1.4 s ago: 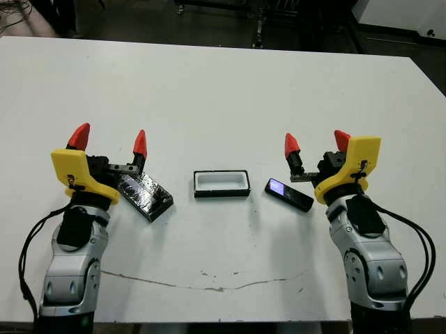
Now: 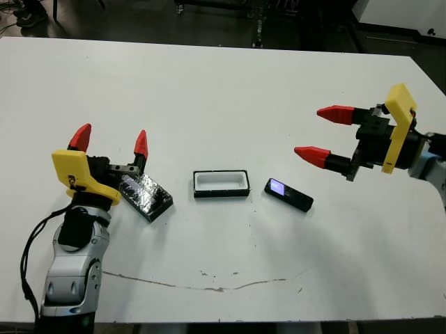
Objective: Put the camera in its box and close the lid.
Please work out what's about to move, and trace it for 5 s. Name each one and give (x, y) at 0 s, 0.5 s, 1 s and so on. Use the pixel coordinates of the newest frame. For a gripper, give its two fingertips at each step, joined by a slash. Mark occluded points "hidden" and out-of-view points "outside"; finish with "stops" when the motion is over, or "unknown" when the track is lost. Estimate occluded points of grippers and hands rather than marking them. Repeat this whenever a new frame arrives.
small black camera: (289, 195) (289, 195) (289, 195) (289, 195) (289, 195) (289, 195) (289, 195) (287, 195) (285, 165) (253, 127) (221, 149)
right gripper: (294, 150)/(316, 113) (290, 169)/(308, 132) (286, 188)/(299, 150) (283, 205)/(293, 167) (285, 208)/(295, 172) (283, 210)/(294, 175) (282, 209)/(291, 184) (285, 204)/(291, 189) (283, 174)/(290, 163) (252, 137)/(259, 124) (221, 158)/(224, 142)

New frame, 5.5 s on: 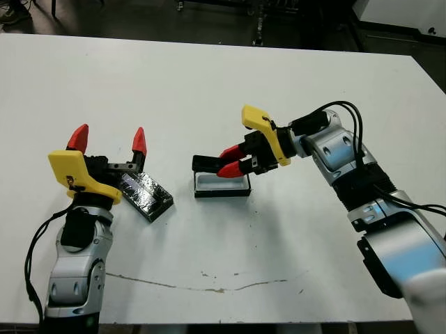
small black camera: (217, 166) (220, 169) (222, 174) (223, 175) (224, 176) (225, 177) (224, 178) stops
left gripper: (86, 124)/(141, 127) (88, 124)/(142, 127) (88, 124)/(142, 127) (88, 124)/(142, 127) (88, 125)/(142, 128) (88, 125)/(142, 128) (88, 125)/(142, 128) (88, 125)/(143, 129) (88, 125)/(143, 129) (86, 125)/(141, 128) (75, 114)/(135, 123)
right gripper: (217, 175)/(219, 157) (221, 179)/(222, 162) (222, 183)/(224, 167) (223, 184)/(224, 168) (225, 185)/(225, 169) (226, 185)/(226, 169) (228, 188)/(226, 165) (229, 192)/(227, 161) (230, 184)/(229, 146) (250, 131)/(270, 100) (295, 129)/(316, 119)

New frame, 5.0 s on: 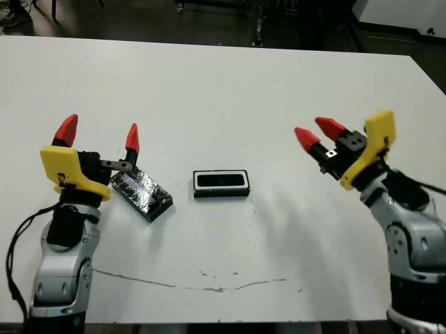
left gripper: (75, 114)/(135, 123) (95, 135)/(140, 117) (115, 157)/(145, 112) (115, 188)/(152, 149) (116, 206)/(156, 172) (118, 209)/(157, 177) (119, 209)/(157, 177) (121, 209)/(157, 177) (124, 206)/(157, 178) (124, 204)/(154, 179) (125, 199)/(151, 175)
right gripper: (295, 129)/(316, 119) (311, 138)/(324, 132) (326, 148)/(332, 145) (325, 155)/(328, 153) (320, 159)/(324, 157) (318, 162)/(321, 160) (316, 164)/(319, 162) (314, 166)/(318, 164) (312, 167)/(315, 165) stops

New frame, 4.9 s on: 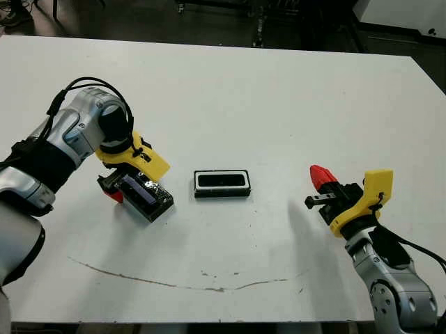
glossy black box lid: (141, 193) (149, 182) (157, 172) (160, 168) stops
left gripper: (123, 203)/(151, 179) (133, 183)/(151, 158) (144, 164)/(151, 136) (153, 148)/(152, 121) (151, 145)/(157, 111) (148, 155)/(168, 117) (147, 164)/(172, 129) (145, 172)/(170, 138) (142, 176)/(165, 142) (140, 179)/(162, 146) (143, 182)/(165, 151)
right gripper: (310, 167)/(314, 165) (309, 168)/(312, 166) (308, 169)/(311, 167) (306, 169)/(310, 167) (305, 170)/(308, 168) (304, 171)/(308, 169) (304, 172)/(307, 170) stops

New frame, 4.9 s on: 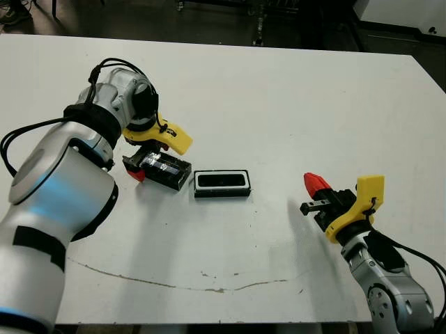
glossy black box lid: (160, 168) (160, 169) (160, 170) (160, 171) (153, 164) (135, 144) (151, 137) (174, 132) (183, 148) (190, 162) (195, 168)
left gripper: (142, 182)/(166, 150) (145, 182)/(163, 152) (147, 182)/(161, 154) (147, 183)/(160, 155) (140, 177)/(153, 148) (123, 160)/(133, 130) (144, 155)/(145, 126) (174, 152)/(165, 126) (182, 169)/(174, 143) (185, 182)/(183, 156) (190, 188)/(190, 161)
right gripper: (304, 175)/(307, 173) (304, 177)/(308, 175) (305, 179)/(309, 177) (305, 180)/(309, 177) (303, 180)/(307, 178) (299, 182)/(302, 180) (297, 182)/(300, 180) stops

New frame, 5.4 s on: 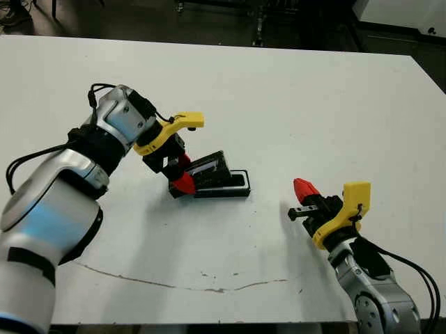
glossy black box lid: (199, 173) (197, 176) (198, 177) (201, 178) (206, 178) (212, 179) (222, 180) (225, 180) (227, 181) stops
left gripper: (194, 193)/(192, 167) (194, 196)/(190, 170) (195, 197)/(191, 171) (199, 197)/(195, 171) (204, 197)/(201, 171) (210, 198)/(208, 172) (220, 199)/(219, 173) (223, 199)/(222, 173) (224, 200)/(223, 173) stops
right gripper: (293, 180)/(297, 178) (293, 180)/(297, 178) (293, 181)/(297, 179) (293, 182)/(297, 180) (295, 182)/(298, 180) (298, 182)/(302, 180) (306, 180)/(309, 178) stops

